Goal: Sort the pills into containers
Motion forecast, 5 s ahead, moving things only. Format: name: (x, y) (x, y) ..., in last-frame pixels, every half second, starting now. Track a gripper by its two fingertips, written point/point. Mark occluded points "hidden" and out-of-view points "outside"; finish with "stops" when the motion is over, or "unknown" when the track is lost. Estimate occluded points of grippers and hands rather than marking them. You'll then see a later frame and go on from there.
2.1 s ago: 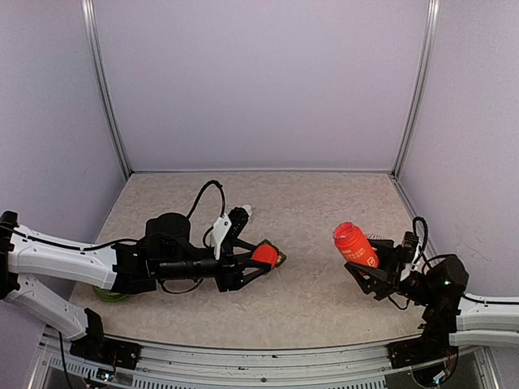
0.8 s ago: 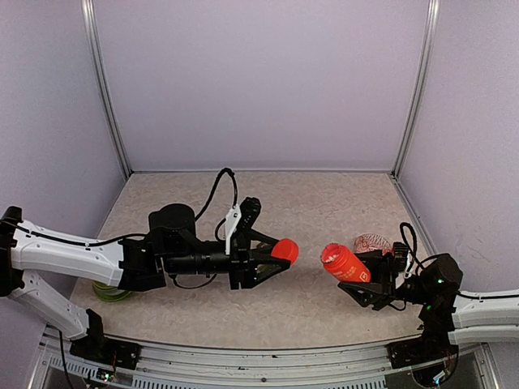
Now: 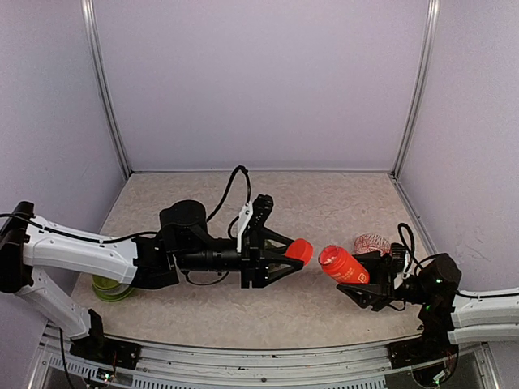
red pill bottle: (344, 267) (342, 268) (342, 268) (342, 269) (345, 262) (346, 255) (344, 256) stops
red bottle cap: (299, 252) (308, 257) (318, 256) (324, 258) (327, 250) (329, 242) (327, 243) stops
robot's left gripper: (296, 246)/(301, 264) (306, 251)/(310, 268) (315, 250)/(318, 268) (321, 252)/(325, 269) (322, 245)/(329, 259) (323, 240)/(333, 247) (318, 245)/(331, 254) (308, 248)/(325, 260) (307, 239)/(323, 255) (314, 234)/(332, 250) (314, 238)/(331, 253)
robot's right gripper: (339, 285)/(340, 262) (337, 286)/(338, 263) (337, 287)/(337, 264) (337, 288)/(337, 265) (336, 281)/(338, 259) (337, 272)/(342, 252) (335, 273)/(341, 253) stops

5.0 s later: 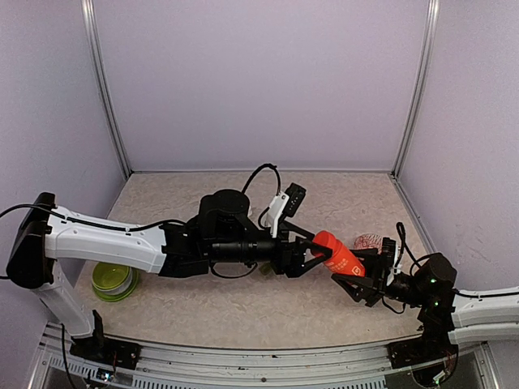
red pill bottle: (341, 257) (341, 257) (341, 259) (341, 257) (339, 252) (338, 258) (338, 261) (339, 247) (336, 243) (330, 245) (324, 247)
red bottle cap: (324, 244) (324, 244) (324, 246) (323, 244) (321, 239) (321, 244) (321, 245) (322, 230) (319, 226) (313, 229) (307, 231)
robot's left gripper: (314, 238)/(331, 253) (319, 239)/(331, 250) (323, 243)/(333, 254) (321, 240)/(330, 248) (323, 235)/(328, 249) (326, 243)/(326, 262) (320, 245)/(317, 284) (317, 246)/(322, 271) (303, 231)/(321, 242) (299, 230)/(320, 236) (299, 233)/(320, 238)
robot's right gripper: (333, 275)/(339, 255) (332, 274)/(338, 254) (335, 278)/(339, 257) (331, 272)/(337, 251) (333, 271)/(335, 250) (338, 279)/(334, 261) (339, 275)/(335, 259) (335, 257)/(338, 241) (333, 254)/(338, 239) (323, 256)/(330, 242) (317, 260)/(324, 246)

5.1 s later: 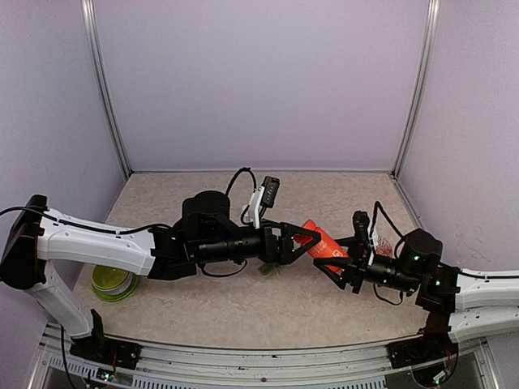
red pill bottle: (323, 247) (308, 262) (306, 261) (311, 252) (312, 250) (305, 262) (313, 255) (316, 250) (308, 257) (309, 263) (319, 260)
red bottle cap: (306, 232) (292, 248) (289, 248) (294, 238) (294, 236) (285, 249) (295, 241) (299, 236) (290, 243) (289, 251) (299, 249)
robot's left gripper: (298, 233)/(320, 237) (298, 232)/(320, 237) (298, 228)/(319, 234) (300, 228)/(319, 233) (296, 228)/(317, 232) (299, 225)/(318, 230) (297, 226)/(317, 231) (296, 229)/(316, 234) (296, 227)/(315, 233) (295, 227)/(311, 233) (298, 238)/(309, 243)
robot's right gripper: (315, 261)/(322, 246) (298, 273)/(305, 256) (294, 274)/(301, 256) (315, 256)/(324, 240) (300, 265)/(309, 249) (289, 285)/(296, 267) (313, 266)/(321, 248) (308, 264)/(319, 248) (296, 275)/(305, 258) (306, 275)/(313, 255) (313, 276)/(320, 254)

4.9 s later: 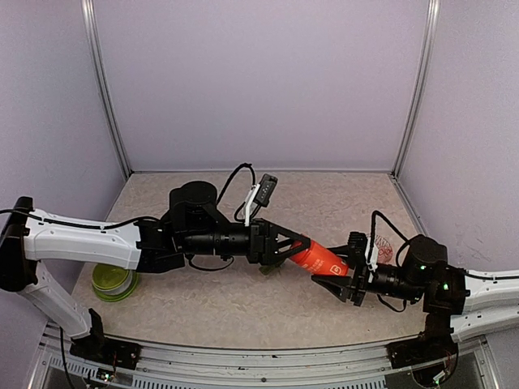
robot's left gripper: (298, 237)/(309, 242) (299, 241)/(308, 245) (302, 240)/(309, 246) (303, 241)/(308, 249) (297, 241)/(308, 250) (295, 251)/(305, 254) (297, 248)/(304, 250) (300, 248)/(305, 252) (300, 250)/(305, 264) (295, 249)/(301, 254) (295, 251)/(299, 254)
robot's right gripper: (313, 276)/(320, 254) (313, 276)/(321, 255) (314, 278)/(321, 259) (316, 280)/(319, 265) (313, 275)/(319, 257) (308, 279)/(316, 258) (310, 276)/(317, 256) (310, 276)/(316, 261) (310, 280)/(315, 263) (312, 278)/(319, 257) (311, 279)/(318, 259)

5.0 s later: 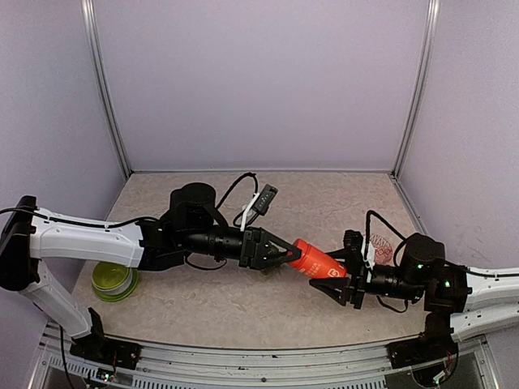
red pill bottle: (317, 263) (315, 274) (311, 276) (289, 250) (238, 232) (207, 226) (196, 229) (194, 227) (194, 225) (194, 223) hidden
red bottle cap: (297, 253) (294, 262) (291, 263) (267, 241) (222, 224) (197, 216) (189, 217) (189, 214) (190, 212) (191, 211) hidden
robot's left gripper: (295, 251)/(299, 255) (294, 259)/(295, 267) (289, 259)/(290, 269) (266, 237)/(273, 244) (216, 223)/(230, 227) (190, 216)/(206, 220) (181, 219)/(196, 223) (181, 219)/(196, 223) (179, 217)/(200, 223) (174, 203)/(204, 210) (211, 233)/(240, 245)
robot's right gripper: (311, 279)/(318, 259) (310, 289)/(313, 272) (306, 292)/(311, 271) (317, 270)/(336, 247) (320, 267)/(344, 247) (323, 269)/(347, 249) (322, 271)/(346, 251) (319, 273)/(344, 254) (319, 274)/(344, 254) (318, 274)/(343, 254) (309, 279)/(336, 260)

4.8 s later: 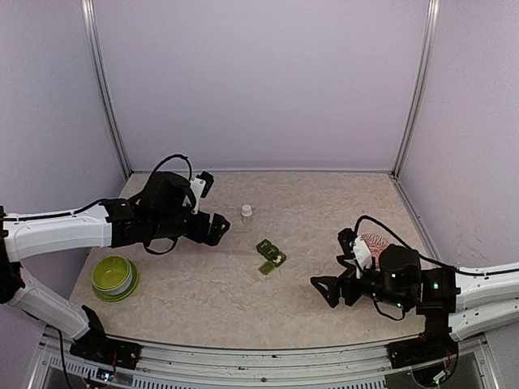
green pill organizer: (271, 255) (271, 255) (271, 255) (272, 255) (276, 255) (286, 252) stops
robot's left gripper: (198, 215)/(228, 226) (232, 255)/(259, 264) (253, 257)/(279, 264) (259, 255)/(285, 260) (271, 252)/(294, 257) (286, 250)/(304, 258) (283, 246)/(300, 256) (262, 234)/(284, 244) (262, 268)/(285, 276) (269, 271)/(291, 278) (268, 262)/(289, 265)
robot's right gripper: (312, 279)/(338, 259) (311, 270)/(340, 254) (324, 260)/(352, 247) (326, 261)/(354, 249) (327, 261)/(355, 250) (326, 263)/(354, 251) (328, 260)/(356, 249) (326, 260)/(355, 248) (301, 242)/(326, 232) (286, 243)/(307, 235) (285, 250)/(301, 244)

